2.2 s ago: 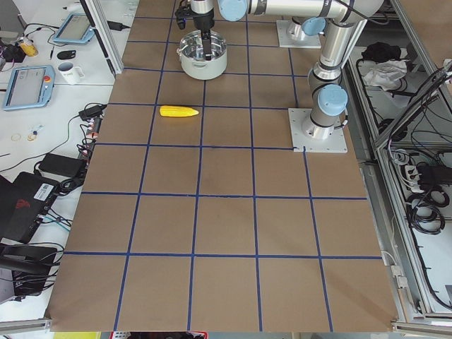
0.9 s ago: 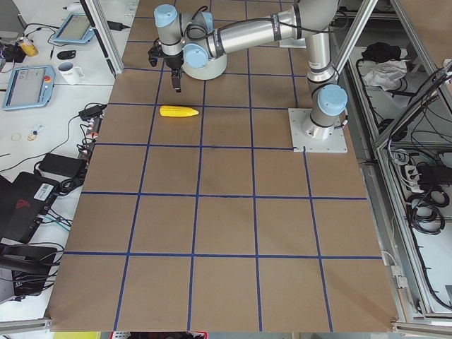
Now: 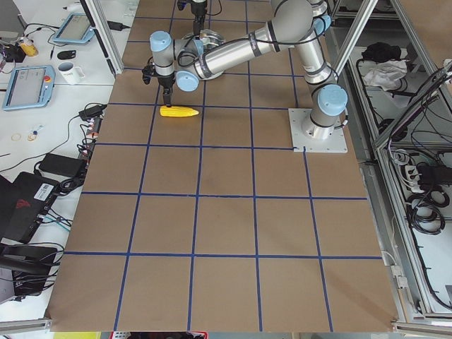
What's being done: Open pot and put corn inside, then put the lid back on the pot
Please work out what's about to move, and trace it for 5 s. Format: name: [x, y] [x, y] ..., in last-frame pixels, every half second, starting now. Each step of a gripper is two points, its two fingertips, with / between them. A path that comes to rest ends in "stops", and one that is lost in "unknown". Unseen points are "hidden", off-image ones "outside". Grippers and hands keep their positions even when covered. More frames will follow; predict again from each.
yellow corn cob: [178, 111] [178, 111] [178, 111] [179, 109] [186, 96] [195, 76] [197, 65] [199, 51] [200, 40] [203, 45] [202, 50]
robot's left gripper: [170, 107]/[171, 94] [170, 114]/[171, 101] [172, 117]/[172, 108] [171, 114]/[171, 109] [180, 101]/[180, 97] [190, 76]/[190, 71] [195, 47]/[195, 43] [191, 43]/[191, 39] [194, 43]/[194, 39] [197, 48]/[197, 44] [191, 48]/[192, 41]
robot's right gripper: [198, 41]/[202, 31] [199, 45]/[202, 35] [200, 43]/[204, 34] [202, 43]/[203, 37] [201, 30]/[203, 25] outside outside stops

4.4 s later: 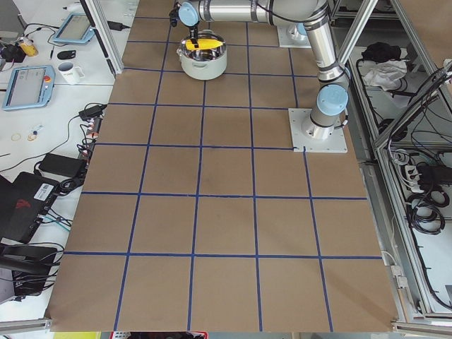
yellow corn cob: [203, 44] [202, 49] [201, 54] stops
glass pot lid: hidden hidden hidden hidden [201, 35] [202, 37] [202, 41] [203, 44] stops
robot's left gripper: [197, 48]/[197, 44] [192, 48]/[192, 42] [190, 46]/[191, 35] [184, 50]/[185, 37] [178, 62]/[178, 48] [195, 58]/[193, 44] [204, 56]/[202, 42] stops
robot's right gripper: outside outside outside outside [201, 19]/[203, 14] [196, 39]/[199, 34] [199, 42]/[202, 37] stops

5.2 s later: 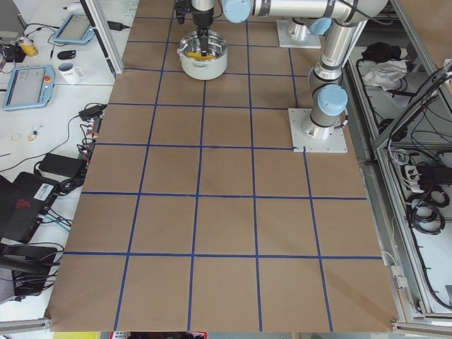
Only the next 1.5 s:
robot's right gripper: [202, 45]/[203, 39] [200, 36]/[203, 26] outside outside

